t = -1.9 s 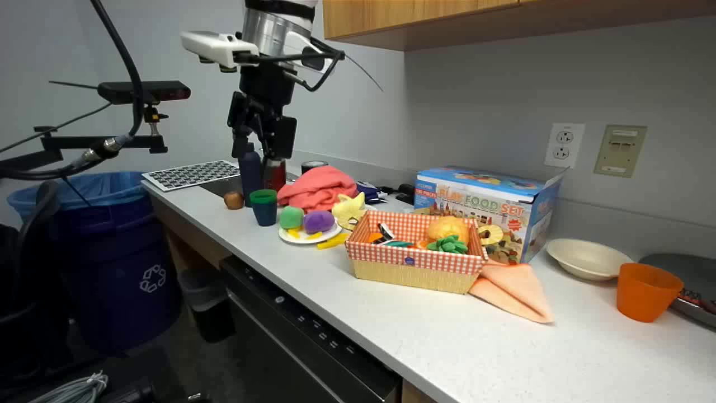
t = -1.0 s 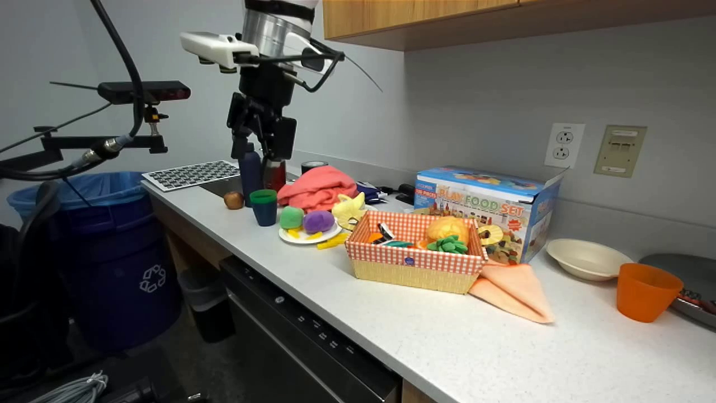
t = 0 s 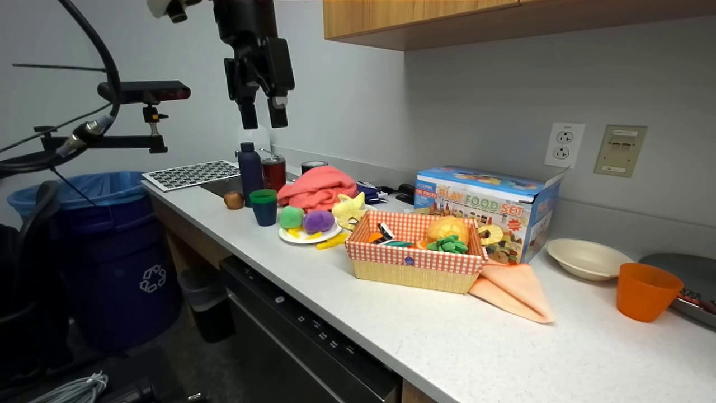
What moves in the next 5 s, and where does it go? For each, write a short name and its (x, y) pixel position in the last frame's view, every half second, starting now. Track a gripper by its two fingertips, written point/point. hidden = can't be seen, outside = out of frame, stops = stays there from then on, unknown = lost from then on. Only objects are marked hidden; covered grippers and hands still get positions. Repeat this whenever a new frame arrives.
black two-finger robot gripper: (251, 128)/(280, 125) (263, 105)/(292, 99) (292, 43)/(319, 45) (315, 0)/(341, 6) (320, 0)/(346, 2) outside outside outside outside outside outside

